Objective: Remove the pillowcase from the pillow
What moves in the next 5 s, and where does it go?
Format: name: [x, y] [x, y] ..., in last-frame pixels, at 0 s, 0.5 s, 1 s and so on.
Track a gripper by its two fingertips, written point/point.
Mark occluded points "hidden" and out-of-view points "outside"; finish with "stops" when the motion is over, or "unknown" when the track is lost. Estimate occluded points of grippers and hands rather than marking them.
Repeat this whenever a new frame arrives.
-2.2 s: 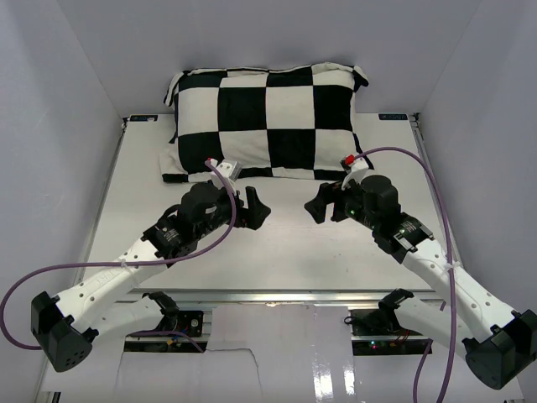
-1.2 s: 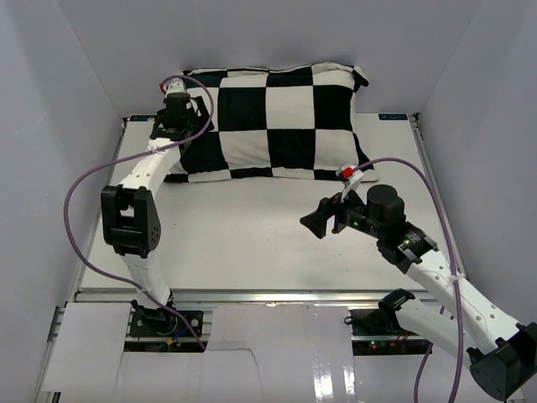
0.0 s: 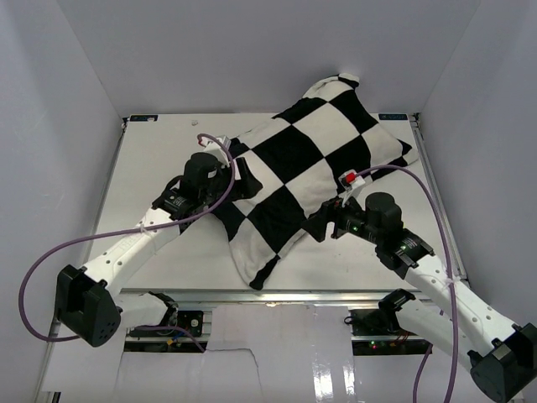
robot's left gripper: [240, 187]/[262, 186] [196, 199]/[217, 189] [227, 208]/[228, 208] [245, 183]/[245, 183] [203, 171]/[203, 171] [217, 215]/[239, 212] [242, 228]/[263, 227] [250, 205]/[250, 205] [247, 197]/[247, 197] [249, 199]/[249, 199] [251, 201]/[251, 201]
robot's right gripper: [300, 223]/[318, 214] [284, 242]/[301, 232] [287, 236]/[306, 226] [264, 216]/[287, 200] [349, 170]/[374, 177] [372, 173]/[390, 185] [377, 169]/[392, 182] [374, 179]/[389, 193] [380, 171]/[393, 185] [381, 161]/[390, 176] [385, 153]/[391, 163]

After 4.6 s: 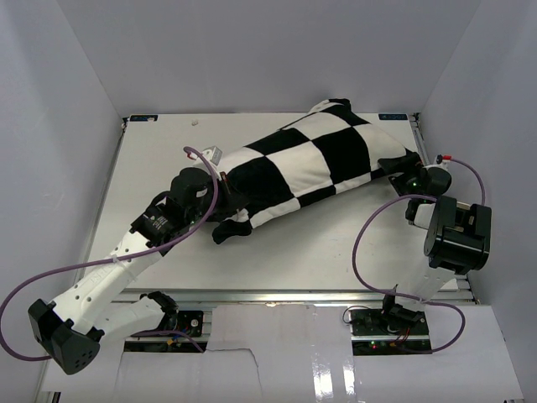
black and white checkered pillowcase: [309, 165] [306, 178] [304, 191] [305, 198] [315, 191] [310, 192] stops
robot's left gripper: [250, 200]/[250, 200] [251, 201]/[251, 201] [242, 186]/[242, 186] [233, 162]/[233, 162] [212, 166]/[236, 161] [208, 174]/[230, 172] [232, 218]/[251, 216] [237, 219]/[237, 219] [216, 212]/[216, 212] [228, 193]/[251, 191] [248, 213]/[262, 213]
robot's right gripper: [381, 160]/[390, 175] [387, 155]/[389, 160] [404, 144]/[404, 144] [426, 116]/[426, 116] [387, 111]/[404, 121] [306, 145]/[327, 140] [250, 207]/[268, 195] [259, 209]/[272, 203] [282, 195]/[282, 195] [277, 201]/[277, 201] [276, 203]/[276, 203]

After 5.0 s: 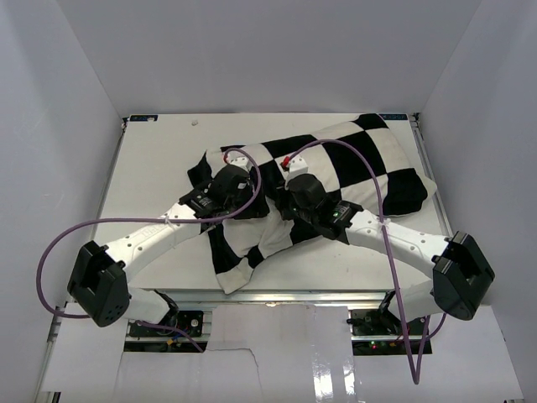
black and white checkered pillowcase: [310, 190] [311, 190] [311, 190] [311, 190] [311, 189] [312, 187] [317, 186] [321, 187] [330, 192] [338, 197] [331, 191]
white pillow: [314, 189] [315, 189] [315, 189] [315, 189] [315, 189] [317, 186] [321, 184] [326, 185] [332, 188] [337, 190] [326, 188]
robot's left gripper: [248, 211]/[268, 210] [233, 213]/[233, 213] [230, 232]/[230, 232] [231, 231]/[231, 231] [228, 231]/[228, 231] [228, 225]/[228, 225] [235, 234]/[235, 234] [242, 234]/[243, 234] [240, 204]/[262, 203] [243, 207]/[243, 207] [225, 198]/[225, 198]
robot's right gripper: [276, 203]/[276, 203] [292, 196]/[292, 196] [263, 215]/[273, 209] [231, 226]/[250, 210] [241, 218]/[261, 207] [250, 202]/[250, 202] [289, 171]/[289, 171] [287, 177]/[287, 177] [297, 199]/[297, 199] [305, 199]/[305, 199] [315, 197]/[315, 197]

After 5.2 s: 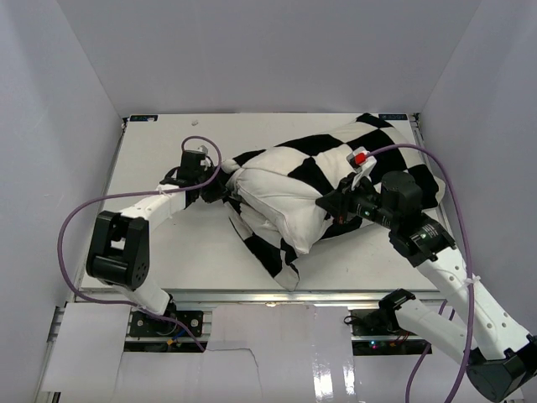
black and white checkered pillowcase: [332, 190] [337, 190] [345, 195] [348, 198] [348, 199] [349, 189] [346, 188] [345, 189] [345, 189] [344, 189] [340, 185]
white pillow: [327, 187] [331, 187] [336, 192] [337, 195] [337, 195] [329, 186] [326, 190] [328, 193] [329, 193] [328, 193] [321, 189]
robot's left gripper: [229, 193]/[229, 193] [230, 183]/[241, 176] [240, 182]/[247, 179] [247, 177]/[247, 177] [237, 171]/[252, 165] [220, 153]/[240, 149] [233, 191]/[252, 185] [247, 216]/[267, 212] [250, 222]/[268, 218] [257, 216]/[257, 216] [249, 202]/[249, 202]
robot's right gripper: [316, 199]/[316, 199] [321, 207]/[321, 207] [320, 210]/[320, 210] [321, 215]/[321, 215] [318, 211]/[318, 211] [296, 185]/[296, 185] [269, 194]/[281, 187] [283, 195]/[300, 186] [282, 206]/[299, 197] [279, 207]/[292, 201] [304, 177]/[304, 177]

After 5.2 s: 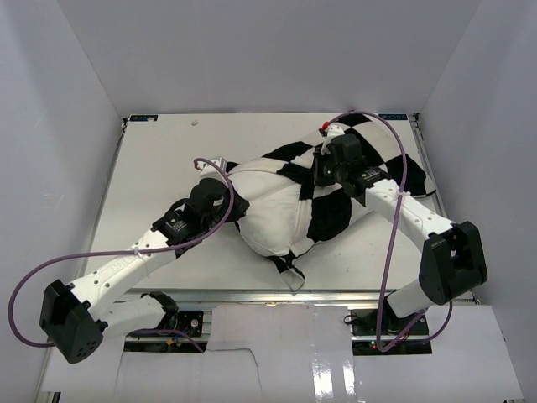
black and white checkered pillowcase: [337, 183] [338, 183] [340, 181] [342, 180] [345, 178] [340, 176] [346, 174] [345, 176] [341, 180] [322, 192] [323, 193]
white pillow: [318, 186] [317, 187] [320, 186] [324, 181] [327, 178] [320, 173] [319, 178] [317, 184] [310, 190] [285, 196] [288, 195]
robot's left gripper: [247, 203]/[247, 203] [247, 202]/[247, 202] [251, 199]/[251, 199] [258, 194]/[258, 194] [262, 185]/[262, 185] [255, 168]/[255, 168] [251, 194]/[251, 194] [254, 207]/[254, 207] [249, 207]/[249, 207] [222, 194]/[222, 194] [231, 193]/[231, 193]
robot's right gripper: [309, 174]/[309, 174] [307, 175]/[323, 173] [292, 216]/[307, 206] [295, 237]/[306, 231] [309, 228]/[309, 228] [331, 218]/[331, 218] [326, 201]/[341, 198] [277, 176]/[294, 165] [271, 161]/[276, 159] [292, 147]/[294, 147] [286, 161]/[307, 153]

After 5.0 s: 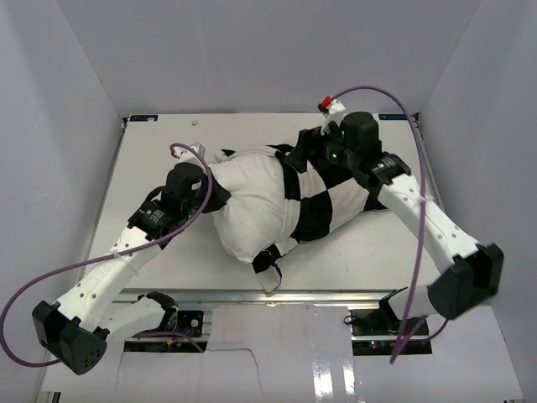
black and white checkered pillowcase: [322, 194] [335, 181] [337, 177] [337, 175] [329, 181] [318, 188] [320, 190] [332, 185] [330, 189] [332, 182] [332, 178]
white pillow: [287, 196] [299, 183] [303, 176] [300, 173] [291, 185] [279, 199] [273, 198] [268, 194] [274, 192] [281, 182] [282, 178]
robot's left gripper: [230, 194]/[230, 194] [240, 181]/[240, 181] [242, 173]/[242, 173] [227, 163]/[227, 163] [226, 185]/[226, 185] [228, 205]/[228, 205] [224, 207]/[224, 207] [205, 192]/[205, 192] [211, 190]/[211, 190] [220, 172]/[220, 172] [225, 166]/[225, 166]
robot's right gripper: [285, 158]/[306, 150] [284, 245]/[299, 233] [288, 230]/[290, 229] [330, 218]/[330, 218] [334, 202]/[350, 203] [266, 151]/[285, 141] [257, 165]/[264, 161] [306, 138]/[306, 138] [296, 156]/[319, 150] [284, 239]/[302, 226] [291, 227]/[292, 226]

